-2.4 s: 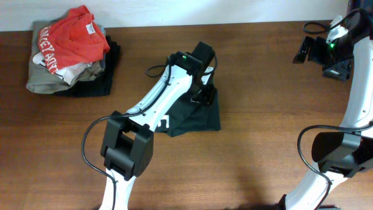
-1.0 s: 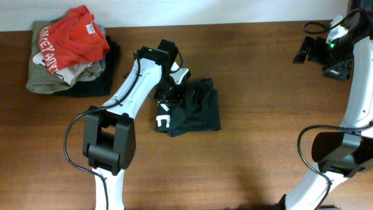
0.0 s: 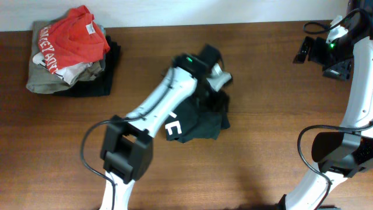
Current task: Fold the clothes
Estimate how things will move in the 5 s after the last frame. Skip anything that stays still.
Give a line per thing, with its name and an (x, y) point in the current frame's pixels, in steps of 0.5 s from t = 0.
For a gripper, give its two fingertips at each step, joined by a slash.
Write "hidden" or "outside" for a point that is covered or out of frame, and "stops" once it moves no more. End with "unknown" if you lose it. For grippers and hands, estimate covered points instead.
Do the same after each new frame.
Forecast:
dark shirt with white lettering: (195, 113) (195, 113) (195, 113) (200, 113) (204, 112) (205, 113) (206, 114) (209, 116) stops
robot's left gripper: (211, 107)/(227, 113) (200, 98)/(216, 101) (210, 99)/(211, 99) (221, 98)/(221, 98) (230, 114)/(231, 115) (207, 79)/(213, 80) (219, 98)/(224, 100) (226, 105)/(230, 107) (213, 121)/(221, 125) (229, 148)/(236, 151) (197, 101)/(217, 110)

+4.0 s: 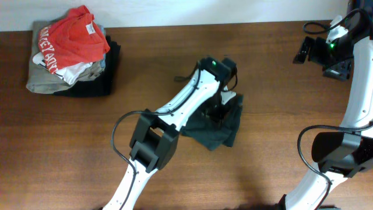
dark shirt with white lettering: (209, 116) (209, 116) (209, 116) (209, 116) (214, 117) (210, 111) (175, 71) (140, 32) (100, 16) (70, 23) (61, 31)
robot's left gripper: (213, 124)/(220, 127) (230, 149)/(237, 153) (191, 97)/(213, 105) (158, 96)/(178, 96) (189, 109)/(205, 107) (199, 109)/(200, 109) (148, 63)/(150, 63) (123, 26)/(125, 27) (82, 15)/(84, 14) (44, 29)/(45, 28) (43, 57)/(54, 48)

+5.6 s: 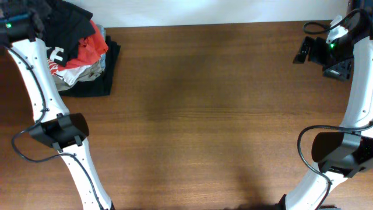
robot's left gripper: (29, 8)/(30, 8) (62, 26)/(62, 26) (74, 16)/(77, 15) (43, 21)/(46, 19) (47, 43)/(50, 41) (40, 4)/outside (66, 7)/outside (72, 27)/(104, 15) stops
robot's right gripper: (294, 62)/(323, 74) (294, 62)/(323, 74) (294, 62)/(323, 74) (294, 62)/(323, 74) (294, 62)/(323, 74) (294, 62)/(323, 74) (294, 61)/(323, 73) (283, 59)/(308, 72) (256, 107)/(289, 92) (269, 111)/(307, 97) (262, 113)/(299, 103)

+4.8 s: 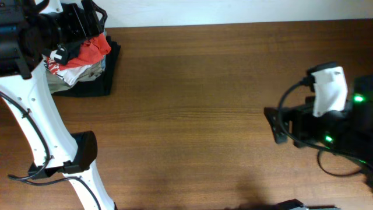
robot's left gripper: (72, 27)/(104, 15) (72, 27)/(104, 15) (72, 27)/(104, 15) (73, 27)/(104, 15) (73, 27)/(104, 15) (73, 27)/(104, 15) (99, 62)/(137, 64) (86, 126)/(121, 122) (76, 136)/(108, 126) (77, 140)/(109, 132) (81, 137)/(114, 132)
robot's right gripper: (266, 108)/(304, 98) (261, 125)/(293, 119) (258, 128)/(288, 121) (265, 127)/(296, 126) stops

